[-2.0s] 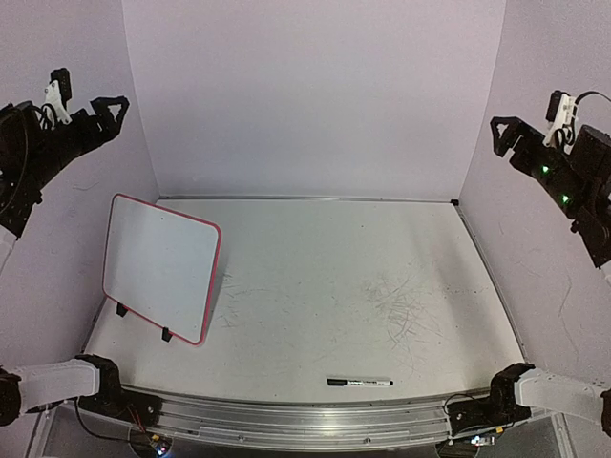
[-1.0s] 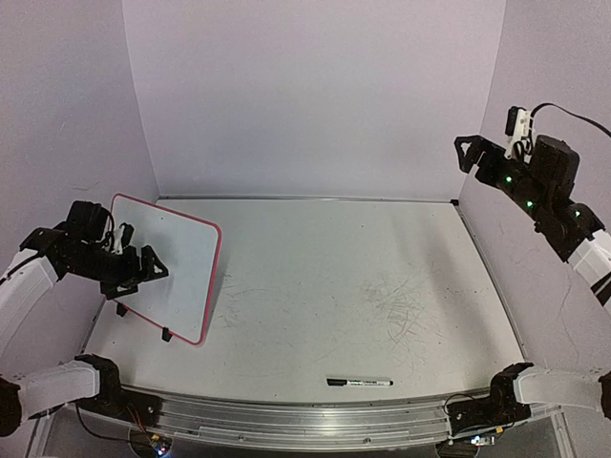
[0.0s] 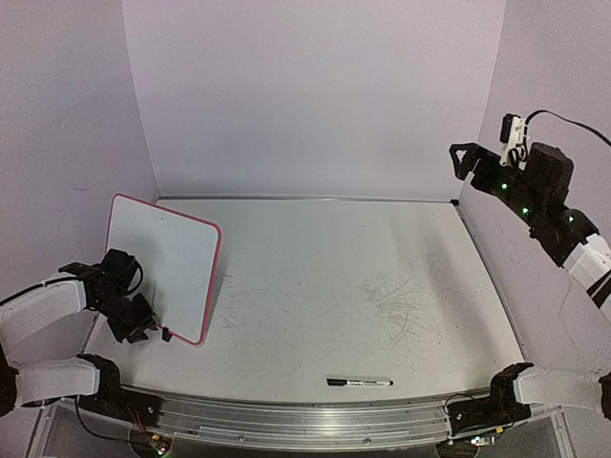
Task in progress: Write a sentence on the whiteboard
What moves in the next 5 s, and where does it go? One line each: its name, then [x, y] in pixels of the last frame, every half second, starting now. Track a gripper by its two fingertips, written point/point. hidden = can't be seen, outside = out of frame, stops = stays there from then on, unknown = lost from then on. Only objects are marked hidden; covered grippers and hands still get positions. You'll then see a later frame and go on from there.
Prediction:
red-framed whiteboard: [161, 268] [160, 267] [170, 260] [186, 245] [189, 243] stops
robot's left gripper: [146, 336]/[155, 328] [156, 335]/[162, 330] [177, 331]/[183, 327] [230, 314]/[237, 310] [197, 278]/[209, 270] [175, 206]/[194, 200] [151, 192]/[172, 186] [140, 187]/[160, 181] [136, 186]/[156, 179] [147, 190]/[169, 184] [164, 192]/[186, 187]
robot's right gripper: [452, 148]/[482, 161] [449, 150]/[479, 163] [432, 165]/[460, 177] [344, 241]/[376, 243] [263, 280]/[296, 276] [205, 309]/[226, 306] [208, 310]/[229, 309] [207, 304]/[225, 303] [215, 301]/[220, 301] [227, 302]/[230, 301] [270, 302]/[274, 301]

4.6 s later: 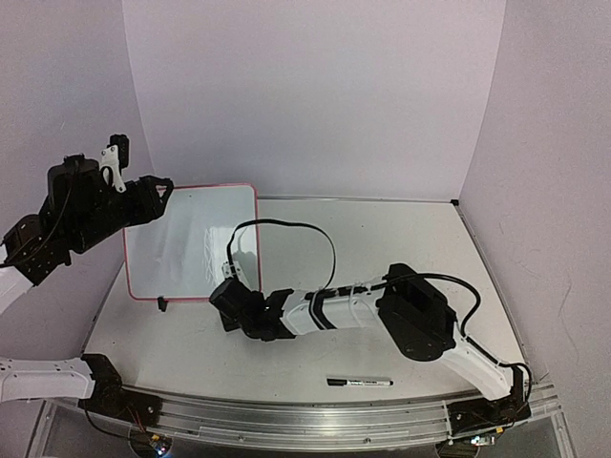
red-framed whiteboard: [192, 242] [192, 242] [192, 242] [192, 242] [195, 244] [223, 250] [291, 256] [324, 259] [330, 259] stops
robot's left gripper: [149, 191]/[171, 185] [164, 191]/[187, 187] [155, 183]/[177, 177] [147, 180]/[169, 174] [146, 180]/[168, 174] [152, 180]/[174, 174] [175, 187]/[199, 183] [192, 187]/[215, 183] [200, 189]/[223, 186] [196, 210]/[222, 204] [196, 228]/[222, 217]
robot's right gripper: [236, 302]/[237, 302] [263, 304]/[271, 301] [216, 311]/[232, 305] [217, 305]/[230, 301] [229, 299]/[233, 298] [259, 305]/[263, 304] [334, 310]/[338, 308] [368, 317]/[372, 317] [371, 313]/[385, 312] [373, 301]/[394, 299] [344, 344]/[364, 332]

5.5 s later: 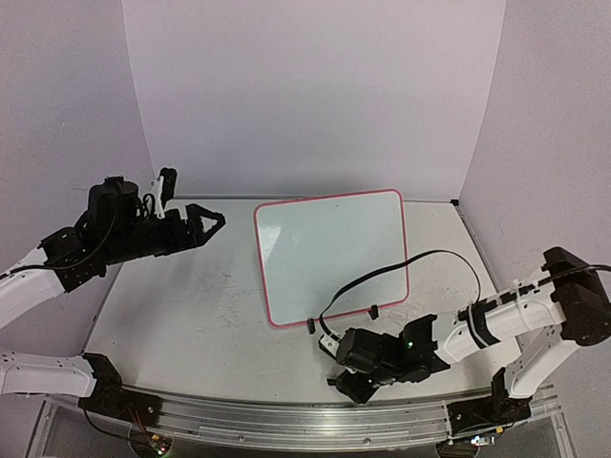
white marker pen: [363, 383] [361, 375] [355, 342] [342, 271] [333, 270] [332, 270] [324, 248] [316, 208] [319, 183] [323, 162] [322, 157]
black marker cap: [336, 383] [338, 364] [336, 323] [327, 250] [318, 251] [316, 251] [306, 231] [294, 195] [291, 173] [287, 154] [287, 150]
robot's left gripper: [196, 230]/[223, 220] [193, 219]/[224, 212] [220, 215]/[247, 211] [292, 237]/[310, 241] [313, 244]/[321, 245] [317, 247]/[320, 247] [313, 237]/[315, 237] [290, 185]/[292, 184] [275, 142]/[277, 141] [278, 138]/[278, 137] [284, 144]/[284, 143]
robot's right gripper: [339, 389]/[352, 376] [345, 379]/[347, 377] [352, 313]/[354, 311] [334, 256]/[335, 255] [322, 259]/[323, 257] [319, 260]/[321, 258] [308, 262]/[340, 235] [342, 207]/[382, 203] [350, 171]/[374, 177] [333, 162]/[336, 167] [321, 154]/[319, 158]

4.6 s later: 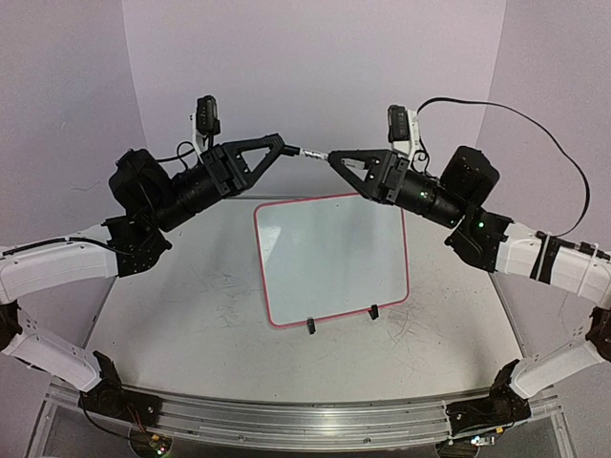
white marker pen: [324, 157] [322, 157] [320, 157] [320, 154] [320, 153] [319, 155] [318, 160] [316, 169] [349, 187] [400, 197] [412, 198]
black marker cap: [286, 150] [287, 150] [288, 151] [288, 148] [288, 146] [288, 149] [286, 153] [283, 162] [256, 163] [213, 149] hidden
robot's left gripper: [281, 142]/[281, 141] [284, 144]/[284, 143] [283, 143]/[282, 142] [283, 146]/[282, 143] [285, 152]/[284, 148] [291, 157]/[290, 153] [290, 155]/[290, 152] [292, 154]/[292, 153] [242, 142]/[242, 141] [222, 187]/[224, 186] [225, 274]/[228, 274]
robot's right gripper: [332, 157]/[332, 162] [319, 156]/[317, 159] [317, 154]/[315, 155] [317, 153]/[316, 153] [318, 151]/[317, 151] [317, 153]/[317, 153] [314, 159]/[314, 160] [312, 162]/[312, 162] [352, 195]/[352, 195] [399, 198]/[400, 198] [406, 198]/[408, 198]

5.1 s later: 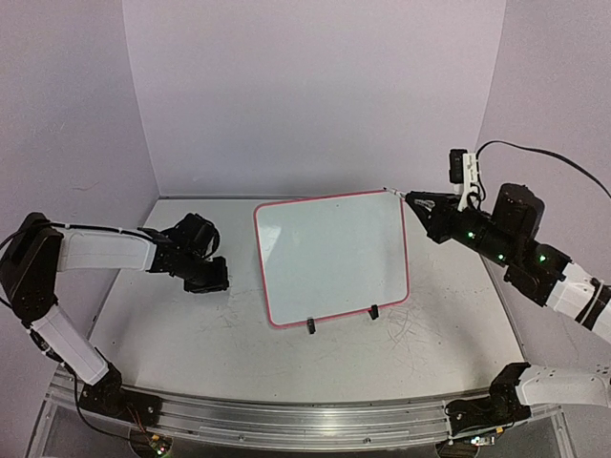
white marker pen: [413, 198] [416, 197] [416, 197] [416, 197] [410, 204] [411, 211] [415, 208] [415, 206] [388, 207] [363, 211] [340, 222]
robot's left gripper: [223, 285]/[226, 285] [217, 296]/[221, 296] [214, 297]/[219, 297] [208, 292]/[219, 292] [198, 279]/[217, 279] [194, 261]/[224, 256] [201, 245]/[231, 237] [222, 248]/[242, 241] [239, 227]/[258, 223] [248, 230]/[262, 227] [252, 224]/[264, 224]
robot's right gripper: [408, 197]/[410, 196] [412, 194]/[413, 194] [412, 194]/[413, 194] [412, 194]/[413, 194] [405, 201]/[407, 201] [407, 209]/[408, 209] [413, 208]/[415, 208] [408, 204]/[410, 204] [382, 207]/[384, 207] [357, 210]/[358, 209] [355, 210]/[356, 209]

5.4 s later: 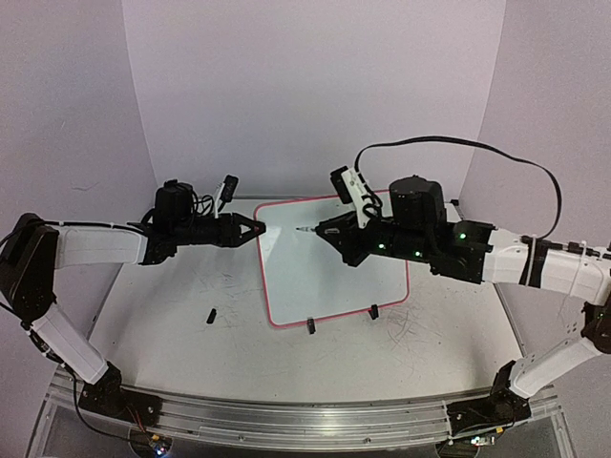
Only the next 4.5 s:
white marker pen: [323, 231] [293, 264] [291, 252] [289, 253] [291, 251] [290, 254] [290, 254] [290, 255] [290, 262] [289, 269]
robot's left gripper: [258, 228]/[265, 228] [265, 235]/[268, 237] [266, 239]/[267, 240] stops
robot's right gripper: [318, 230]/[320, 228] [287, 262]/[288, 260] [284, 252]/[286, 250] [282, 253]/[284, 251] [284, 252]/[285, 250] [284, 254]/[286, 252] [284, 254]/[286, 253] [284, 256]/[285, 254] [282, 264]/[284, 263] [281, 273]/[283, 271]

